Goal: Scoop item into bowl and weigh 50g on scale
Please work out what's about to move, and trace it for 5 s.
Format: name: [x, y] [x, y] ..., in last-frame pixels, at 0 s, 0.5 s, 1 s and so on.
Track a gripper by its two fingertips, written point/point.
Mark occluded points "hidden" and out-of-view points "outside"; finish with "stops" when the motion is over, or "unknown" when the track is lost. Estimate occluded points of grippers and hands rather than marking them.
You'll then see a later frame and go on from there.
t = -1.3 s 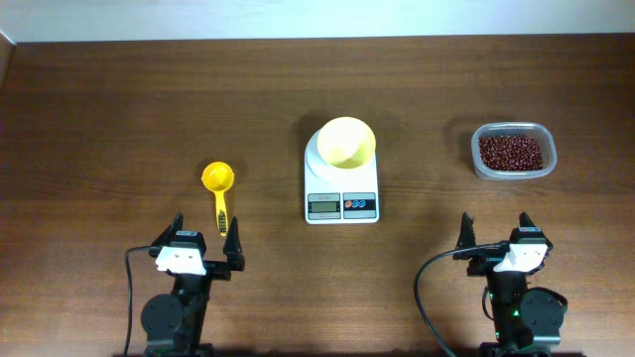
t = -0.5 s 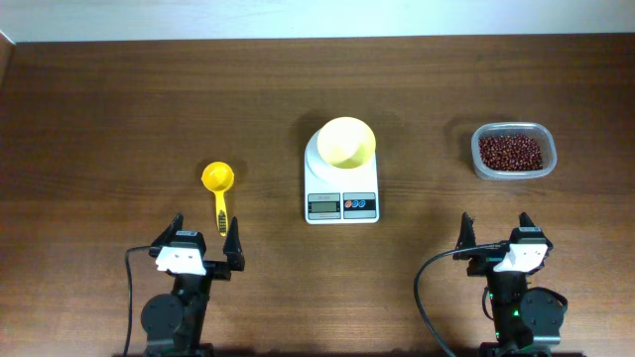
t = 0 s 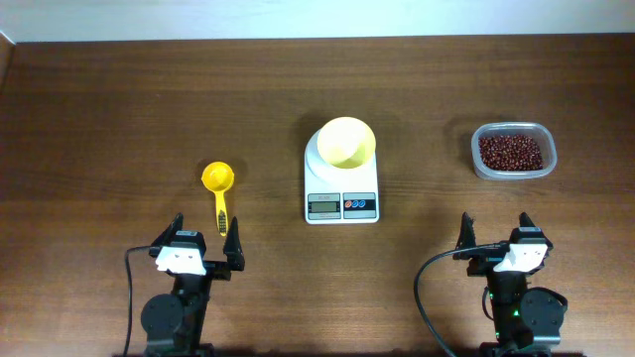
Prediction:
robot's left gripper: [182, 216]/[234, 218] [182, 216]/[234, 218] [182, 216]/[234, 218] [182, 216]/[234, 218] [180, 216]/[232, 218] [157, 210]/[213, 206] [150, 164]/[205, 159] [174, 157]/[221, 156] [182, 178]/[226, 176] [184, 181]/[224, 179] [202, 180]/[213, 179]

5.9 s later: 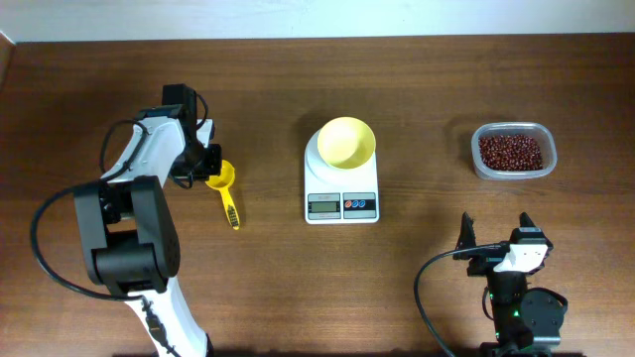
yellow measuring scoop: [223, 187] [226, 169] [230, 149] [235, 129] [240, 128] [244, 127] [245, 129] [257, 124] [294, 114] [306, 113] [324, 116]
robot's left gripper: [208, 178]/[208, 178] [203, 146]/[203, 146] [207, 130]/[207, 130] [209, 146]/[209, 146] [218, 145]/[218, 145] [218, 144]/[218, 144] [218, 147]/[218, 147] [218, 146]/[218, 146] [266, 131]/[266, 131] [280, 129]/[280, 129] [290, 127]/[290, 127]
robot's right gripper: [468, 213]/[522, 213] [468, 213]/[522, 213] [468, 213]/[522, 213] [468, 213]/[522, 213] [468, 213]/[522, 213] [471, 206]/[528, 205] [455, 188]/[511, 177] [406, 142]/[415, 113] [394, 106]/[404, 115] [361, 104]/[377, 111] [354, 106]/[370, 113]

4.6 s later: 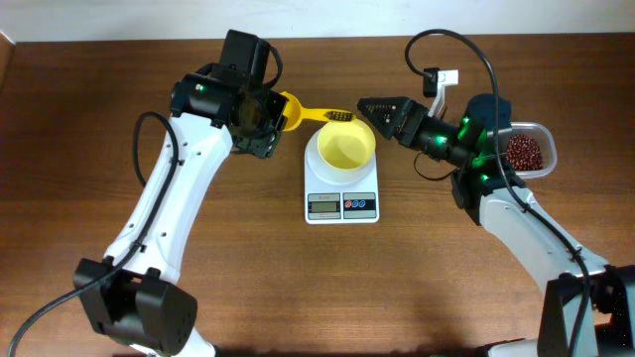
yellow measuring scoop: [307, 113] [329, 116] [343, 120] [354, 123] [356, 119] [357, 113] [350, 106] [350, 106] [360, 111] [361, 111] [390, 103]
robot's left gripper: [280, 130]/[280, 130] [300, 129]/[300, 129] [329, 143]/[329, 143] [333, 139]/[333, 139] [334, 134]/[334, 134] [334, 131]/[334, 131] [328, 125]/[328, 125] [325, 128]/[325, 128] [335, 132]/[335, 132] [335, 132]/[335, 131] [282, 157]/[298, 105]
robot's right gripper: [361, 103]/[377, 111] [351, 109]/[367, 115] [353, 109]/[366, 113] [360, 106]/[367, 108] [364, 104]/[368, 106] [358, 101]/[374, 107] [352, 104]/[371, 107] [349, 105]/[366, 105] [360, 102]/[365, 103] [363, 103]/[363, 103] [374, 101]/[375, 101]

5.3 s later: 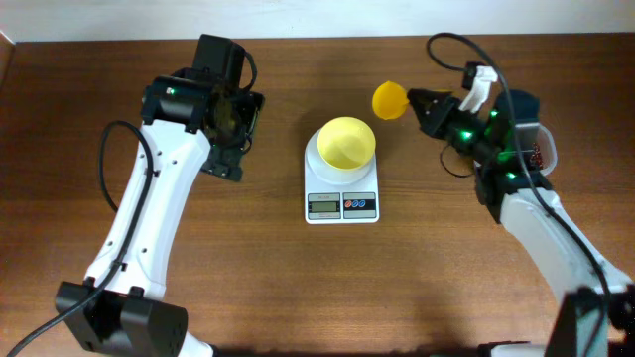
yellow measuring scoop: [406, 99] [462, 138] [490, 157] [493, 159] stops
robot's left gripper: [237, 168]/[252, 116] [232, 163]/[252, 120] [296, 162]/[296, 162] [355, 196]/[355, 196] [351, 204]/[351, 204] stops
robot's right gripper: [414, 93]/[414, 93] [485, 139]/[485, 139] [492, 141]/[492, 141] [494, 144]/[495, 145] stops

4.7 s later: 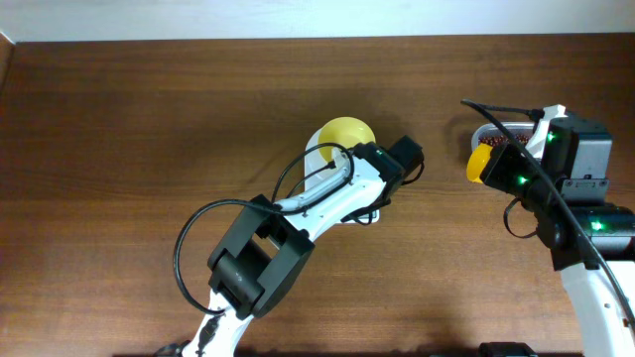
yellow measuring scoop: [493, 164] [493, 165] [493, 166] [493, 168] [493, 169] [493, 169] [493, 170] [495, 170] [497, 170] [510, 162] [519, 157]
robot's left gripper: [351, 205]/[351, 205] [351, 204]/[351, 204] [351, 203]/[351, 203] [350, 203]/[350, 203] [349, 203]/[349, 203] [349, 203]/[349, 203] [349, 203]/[349, 203] [348, 202]/[348, 202] [345, 204]/[348, 203] [341, 199]/[341, 199] [295, 186]/[295, 186]
robot's right gripper: [494, 148]/[494, 148] [494, 150]/[494, 150] [493, 151]/[494, 151] [493, 153]/[493, 153] [493, 153]/[493, 153] [493, 153]/[493, 153] [493, 154]/[493, 154] [495, 154]/[495, 154] [496, 154]/[496, 154] [501, 142]/[501, 142] [527, 134]/[528, 134]

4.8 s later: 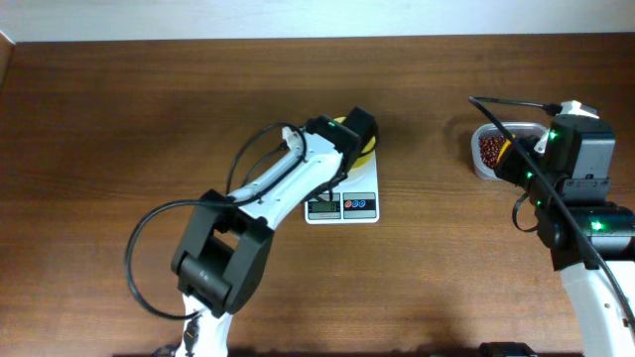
yellow measuring scoop: [519, 157] hidden hidden hidden [520, 150] [520, 150] [519, 152] [519, 155] [531, 156] [536, 155] [526, 155]
robot's left gripper: [305, 186]/[305, 186] [223, 165]/[223, 165] [182, 104]/[182, 104] [266, 128]/[266, 128] [326, 150]/[326, 150] [312, 174]/[312, 174] [294, 184]/[335, 212] [294, 170]/[334, 201] stops
robot's right gripper: [521, 141]/[521, 141] [556, 129]/[556, 129] [548, 141]/[548, 142] [524, 135]/[524, 135] [520, 132]/[520, 132] [520, 132]/[520, 132] [519, 137]/[519, 138] [518, 140]/[518, 140] [517, 146]/[517, 146] [545, 127]/[545, 127] [525, 137]/[525, 137]

